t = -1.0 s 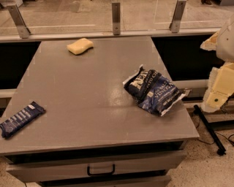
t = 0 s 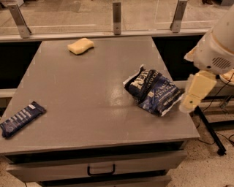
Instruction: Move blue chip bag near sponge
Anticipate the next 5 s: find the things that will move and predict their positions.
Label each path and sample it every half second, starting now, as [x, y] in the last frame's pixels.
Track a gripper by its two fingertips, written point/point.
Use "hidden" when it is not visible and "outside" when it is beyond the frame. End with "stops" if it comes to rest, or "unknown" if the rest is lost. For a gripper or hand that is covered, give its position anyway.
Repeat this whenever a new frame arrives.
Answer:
blue chip bag: [154, 91] [154, 91] [154, 91] [152, 93] [151, 96] [151, 86] [140, 59] [129, 37] [125, 31] [108, 25] [102, 23]
robot gripper with yellow fingers: [185, 111]/[183, 105] [164, 107]/[163, 102] [156, 104]/[156, 98] [155, 98]/[155, 94] [155, 91]/[154, 89] [154, 81]/[153, 79] [144, 55]/[143, 53] [134, 33]/[133, 31] [130, 27]/[129, 25] [112, 20]/[112, 19] [104, 18]/[105, 17]

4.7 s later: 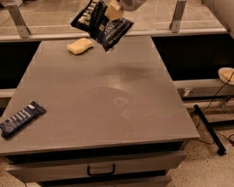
blue chip bag: [102, 23] [101, 23] [101, 23] [101, 24] [101, 29] [99, 34] [97, 36] [102, 44] [104, 47] stops
robot gripper with yellow fingers: [106, 18]/[106, 17] [104, 19]/[104, 17] [102, 19]/[103, 18] [101, 20]/[102, 19] [101, 25]/[101, 24] [100, 30]/[101, 29] [98, 33]/[98, 31] [95, 34]/[102, 30] [93, 35]/[103, 30] [96, 33]/[106, 28] [107, 27]/[116, 23]

